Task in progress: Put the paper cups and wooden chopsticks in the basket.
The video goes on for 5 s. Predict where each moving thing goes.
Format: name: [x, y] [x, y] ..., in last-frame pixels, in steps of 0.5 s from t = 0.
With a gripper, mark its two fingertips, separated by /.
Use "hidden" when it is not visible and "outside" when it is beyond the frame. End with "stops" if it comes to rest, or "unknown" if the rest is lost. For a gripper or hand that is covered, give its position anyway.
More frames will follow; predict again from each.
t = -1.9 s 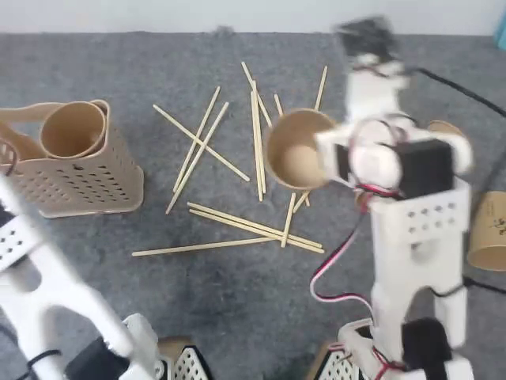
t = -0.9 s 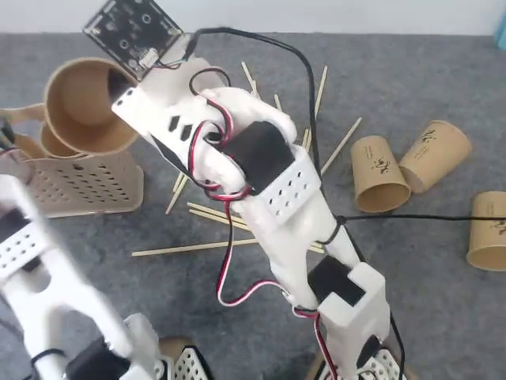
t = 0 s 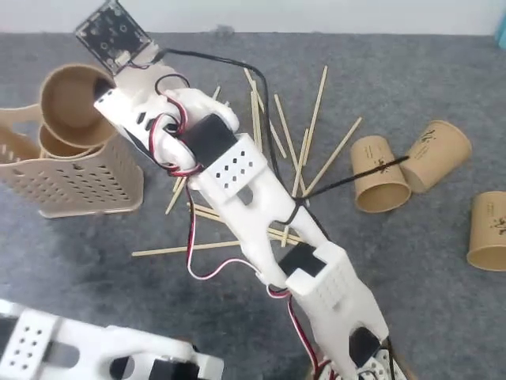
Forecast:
brown paper cup: [80, 105] [85, 120] [88, 127] [92, 123] [145, 166] [248, 259] [247, 258] [242, 254] [237, 251] [232, 248] [229, 242]
left gripper: outside outside outside outside [0, 302]/[2, 284] [3, 288]/[12, 272] [19, 272]/[48, 258] [27, 266]/[58, 252] [35, 260]/[69, 247] [43, 256]/[76, 245] [49, 254]/[80, 244]
right gripper: [97, 82]/[105, 77] [106, 99]/[112, 93] [99, 100]/[106, 95] [94, 92]/[101, 86] [97, 101]/[102, 92] [156, 120]/[163, 113] [217, 166]/[228, 155] [230, 205]/[243, 187] [242, 244]/[257, 220] [245, 258]/[258, 240] [244, 246]/[250, 241]

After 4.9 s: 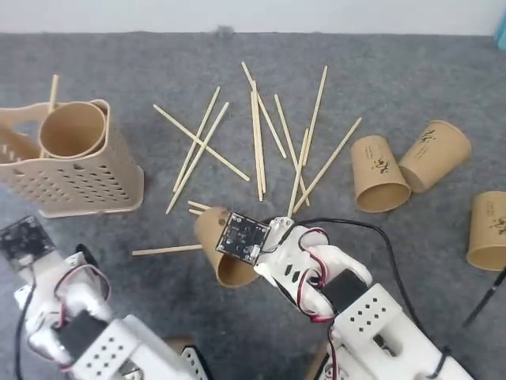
brown paper cup: [228, 246] [232, 226] [191, 143] [112, 123] [72, 134] [66, 132] [69, 128] stops
left gripper: [49, 255]/[80, 245] [49, 252]/[78, 241] [62, 248]/[92, 238] [68, 248]/[99, 238] stops
right gripper: [244, 255]/[250, 249] [244, 212]/[251, 207] [210, 123]/[217, 118] [138, 94]/[149, 84] [93, 106]/[102, 98] [83, 117]/[96, 103] [142, 132]/[165, 114] [238, 151]/[268, 136] [333, 170]/[371, 158] [392, 196]/[426, 188] [442, 223]/[470, 220]

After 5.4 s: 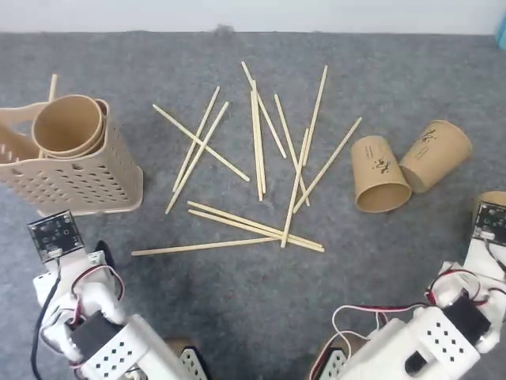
brown paper cup: [490, 231] [492, 231] [493, 230] [494, 230] [494, 230] hidden hidden [483, 265] [472, 254] [473, 259] [475, 266]
left gripper: [70, 249]/[101, 241] [72, 249]/[103, 240] [74, 249]/[105, 240] [74, 249]/[105, 240] [74, 249]/[105, 240] [74, 249]/[105, 240] [74, 249]/[105, 240] [74, 249]/[105, 240] [74, 249]/[105, 240] [74, 249]/[105, 240] [84, 243]/[115, 237]
right gripper: [482, 245]/[504, 245] [474, 241]/[498, 244] [466, 237]/[492, 242] [469, 237]/[494, 241] [479, 243]/[498, 248] [494, 257]/[504, 263] [492, 256]/[504, 264] [484, 249]/[503, 259] [490, 250]/[504, 254] [500, 265]/[504, 268] [500, 271]/[504, 273]

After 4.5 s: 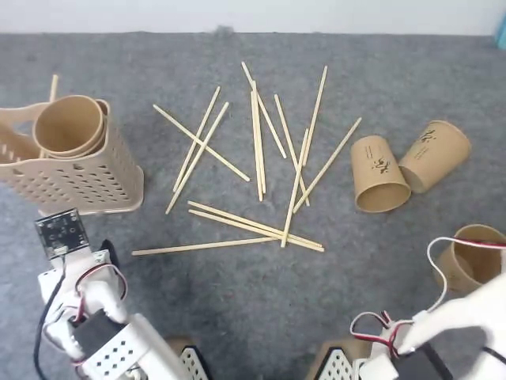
brown paper cup: [473, 259] [475, 266] [479, 277] [492, 298] [497, 307] [498, 308] [499, 309] [496, 303] [485, 286] [433, 223] [323, 171]
wooden chopstick: [255, 225] [255, 225] [255, 225] [255, 225] [255, 224] [256, 222] [257, 220] [251, 196] [222, 163] [164, 128] hidden
wooden chopstick: [257, 230] [257, 230] [257, 230] [257, 230] [257, 229] [257, 227] [258, 225] [258, 217] stops
wooden chopstick: [295, 188] [295, 188] [295, 188] [295, 188] [295, 188] [295, 188] [295, 188] [287, 177] [278, 168] [277, 178] [277, 178]
wooden chopstick: [327, 165] [327, 165] [327, 165] [327, 165] [327, 165] [327, 165] [327, 165] [328, 159] [329, 152] stops
left gripper: [74, 249]/[105, 240] [84, 243]/[115, 237] [99, 236]/[129, 235] [136, 218]/[158, 235] [171, 211]/[187, 234] [206, 211]/[217, 231] [241, 211]/[246, 229] [236, 195]/[238, 203] [201, 169]/[204, 175] [83, 158]/[88, 161] [6, 168]/[12, 169]
right gripper: [500, 265]/[504, 268] [500, 271]/[504, 273] [500, 275]/[504, 277] outside outside outside outside outside outside [462, 211]/[470, 209] [342, 153]/[350, 146]

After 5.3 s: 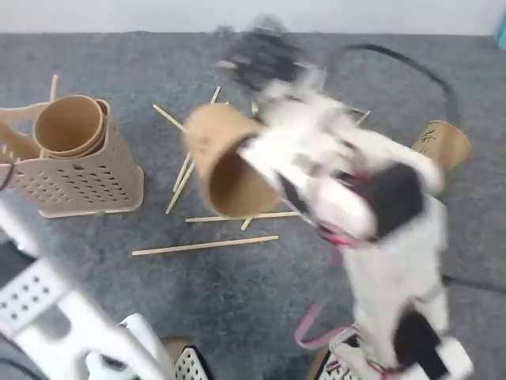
brown paper cup: [233, 160] [182, 129] [131, 98] [95, 107] [90, 128] [86, 130] [73, 129] [61, 129] [59, 116] [63, 118] [65, 122]
left gripper: outside outside outside outside outside [0, 267]/[17, 249] [2, 265]/[20, 247] [3, 263]/[24, 245] [5, 261]/[27, 243] [8, 258]/[33, 241] [25, 250]/[53, 234]
right gripper: [242, 144]/[251, 133] [197, 113]/[205, 97] [151, 81]/[158, 61] [109, 91]/[117, 72] [101, 114]/[108, 101] [98, 117]/[105, 103] [84, 108]/[91, 98] [71, 100]/[78, 92] [72, 95]/[83, 85] [92, 82]/[115, 73] [184, 95]/[207, 83]

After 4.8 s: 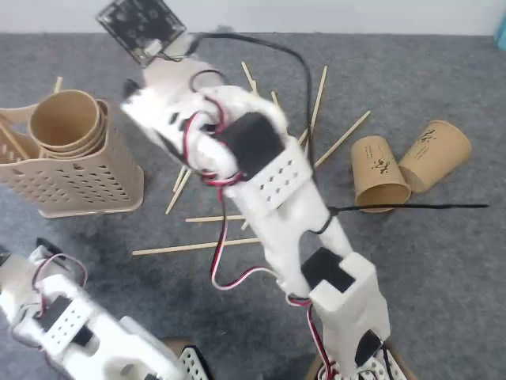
brown paper cup: [379, 174] hidden hidden hidden [378, 174] [376, 172] [375, 171] [373, 171] [369, 175] [337, 185] [268, 161]
left gripper: [13, 256]/[39, 239] [44, 241]/[74, 227] [61, 233]/[92, 222] [78, 226]/[109, 217] [89, 222]/[119, 215] stops
right gripper: [128, 84]/[150, 73] [269, 111]/[293, 99] [315, 140]/[341, 127] [361, 169]/[390, 156] [390, 188]/[418, 175] [391, 193]/[415, 180] [392, 198]/[413, 184] [388, 187]/[397, 182] [387, 174]/[394, 171] [356, 173]/[363, 168] [289, 148]/[296, 143]

